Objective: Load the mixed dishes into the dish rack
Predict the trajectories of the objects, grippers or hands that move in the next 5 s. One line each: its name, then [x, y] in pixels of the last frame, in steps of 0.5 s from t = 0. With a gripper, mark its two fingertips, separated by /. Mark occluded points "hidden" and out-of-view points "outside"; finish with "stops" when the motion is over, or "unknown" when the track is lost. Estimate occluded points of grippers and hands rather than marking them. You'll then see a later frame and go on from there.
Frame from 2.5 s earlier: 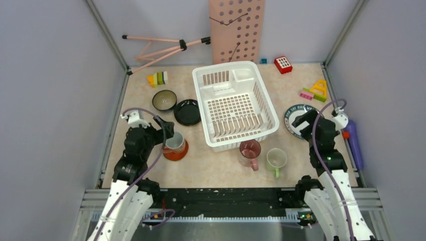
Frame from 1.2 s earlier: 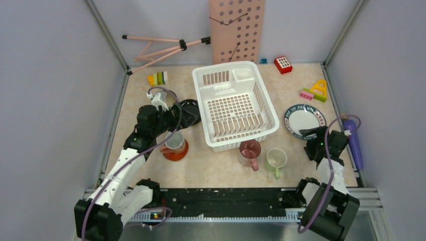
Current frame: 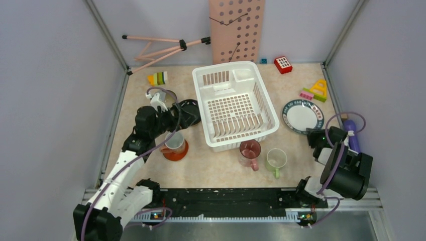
white plate with green rim: [303, 116] [305, 116] [309, 104] [295, 87] [260, 89] [254, 92] [256, 106] [256, 110] stops
robot's left gripper: [184, 119]/[196, 116] [183, 119]/[196, 116] [183, 119]/[195, 117] [182, 121]/[195, 119] [181, 121]/[194, 119] [185, 123]/[197, 119] [191, 122]/[202, 118] [190, 123]/[201, 119] [185, 124]/[198, 120] [181, 123]/[195, 119] [175, 121]/[190, 117]
robot's right gripper: [308, 129]/[308, 132] [312, 132]/[312, 133] [323, 117]/[323, 117] [309, 89]/[309, 90] [275, 94]/[275, 94] [272, 94]/[273, 94] [269, 99]/[270, 99] [265, 105]/[265, 105] [265, 108]/[268, 107] [261, 113]/[280, 107] [265, 104]/[284, 101]

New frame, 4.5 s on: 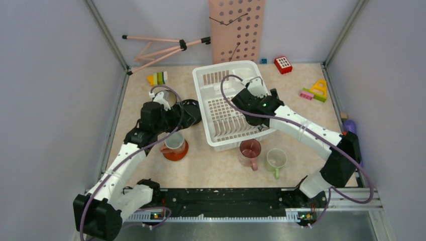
white plate with green rim: [256, 112] [256, 112] [256, 112] [256, 112] [259, 111] [263, 110] [265, 109] stops
robot's left gripper: [181, 123]/[195, 119] [174, 122]/[190, 117] [173, 123]/[189, 119] [174, 123]/[189, 119] [190, 121]/[203, 117] [204, 117]/[210, 113] [210, 117]/[212, 116] [212, 120]/[215, 118] [205, 115]/[218, 110] [192, 113]/[207, 109] [179, 111]/[194, 106]
robot's right gripper: [261, 113]/[280, 107] [265, 104]/[284, 101] [267, 121]/[282, 118] [266, 113]/[285, 110] [272, 135]/[289, 133] [268, 154]/[283, 153] [269, 149]/[282, 152] [267, 154]/[275, 156] [271, 143]/[284, 146] [249, 153]/[260, 149] [239, 157]/[246, 153]

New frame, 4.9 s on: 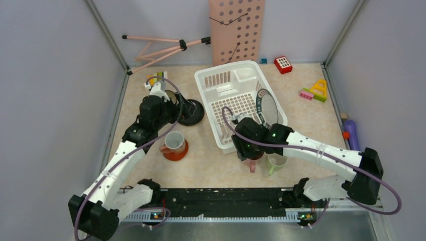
pink patterned mug: [252, 154] [245, 161] [234, 158] [224, 112] [223, 93] [219, 89] [217, 85] [217, 81] [209, 79] [212, 82] [224, 74]
robot's left gripper: [180, 111]/[195, 106] [177, 112]/[192, 107] [182, 117]/[196, 112] [193, 106]/[197, 98] [203, 105]/[200, 96] [218, 112]/[217, 103] [224, 103]/[224, 101] [220, 95]/[222, 94] [220, 84]/[222, 84] [223, 86]/[224, 86] [230, 83]/[231, 83]
robot's right gripper: [239, 156]/[248, 151] [244, 159]/[245, 158] [232, 156]/[233, 155] [224, 109]/[225, 109] [223, 93]/[224, 92] [216, 88]/[216, 88] [218, 88]/[218, 88] [229, 88]/[239, 88] [244, 88]/[258, 90] [237, 88]/[253, 89] [237, 67]/[253, 73]

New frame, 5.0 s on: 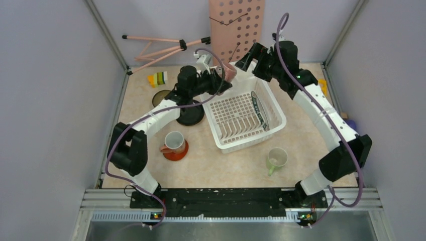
pink patterned mug: [225, 74] [229, 71] [229, 71] [229, 72] [228, 73] [227, 76] [226, 80] [226, 83] [224, 81] stops
robot's left gripper: [230, 84]/[231, 84] [235, 81]/[236, 82] [236, 79]/[237, 79] [238, 78]/[239, 78] [236, 82]/[237, 82] [231, 82]/[234, 82] [221, 80]/[230, 81] [207, 74]/[218, 74] [180, 83]/[192, 79] [166, 106]/[179, 100] [159, 135]/[171, 128]
robot's right gripper: [236, 65]/[252, 72] [232, 64]/[248, 73] [230, 66]/[246, 75] [230, 66]/[245, 75] [226, 70]/[241, 78] [225, 75]/[240, 82] [221, 77]/[235, 82] [218, 74]/[231, 79] [217, 73]/[229, 82] [223, 72]/[239, 80] [229, 86]/[246, 86]

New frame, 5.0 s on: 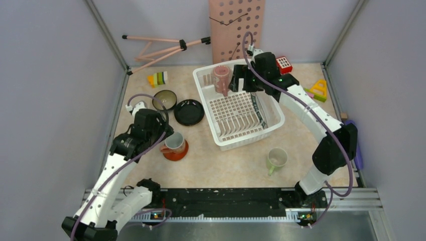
salmon mug with white interior: [175, 143] [175, 143] [175, 143] [176, 144] [190, 123] [207, 109] [214, 109] [217, 108] [218, 103] [227, 98] [241, 90]
robot's left gripper: [159, 136]/[171, 128] [161, 146]/[173, 139] [166, 152]/[175, 146] [170, 149]/[170, 149] [180, 119]/[181, 119] [202, 106]/[202, 106] [206, 105]/[206, 106] [209, 104]/[209, 105] [209, 98]/[210, 100] [203, 92]/[212, 102] [179, 100]/[195, 102]
robot's right gripper: [229, 87]/[246, 87] [237, 97]/[255, 96] [232, 95]/[250, 93] [229, 91]/[245, 88] [222, 101]/[234, 99] [222, 94]/[229, 101] [219, 97]/[224, 107] [218, 102]/[222, 112] [219, 102]/[222, 109] [232, 95]/[237, 102] [241, 86]/[252, 88]

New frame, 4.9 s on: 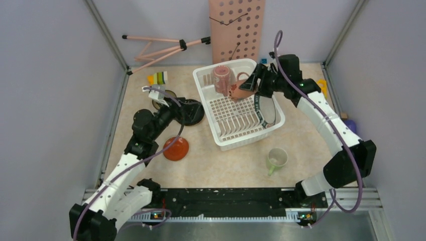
salmon mug with white interior: [242, 89] [241, 92] [240, 95] [240, 95] [241, 99] [243, 102] [244, 101] stops
robot's left gripper: [185, 98]/[199, 102] [168, 110]/[185, 107] [173, 113]/[189, 110] [176, 115]/[191, 113] [177, 117]/[192, 115] [178, 117]/[193, 116] [179, 117]/[194, 116] [179, 117]/[194, 116] [180, 117]/[194, 116] [174, 118]/[189, 116] [170, 121]/[184, 114]
robot's right gripper: [241, 88]/[251, 92] [234, 93]/[245, 91] [237, 91]/[249, 87] [237, 93]/[248, 89] [239, 100]/[250, 96] [239, 101]/[250, 96] [236, 100]/[252, 93] [241, 94]/[255, 85] [241, 93]/[255, 83] [234, 94]/[243, 89] [242, 103]/[245, 102]

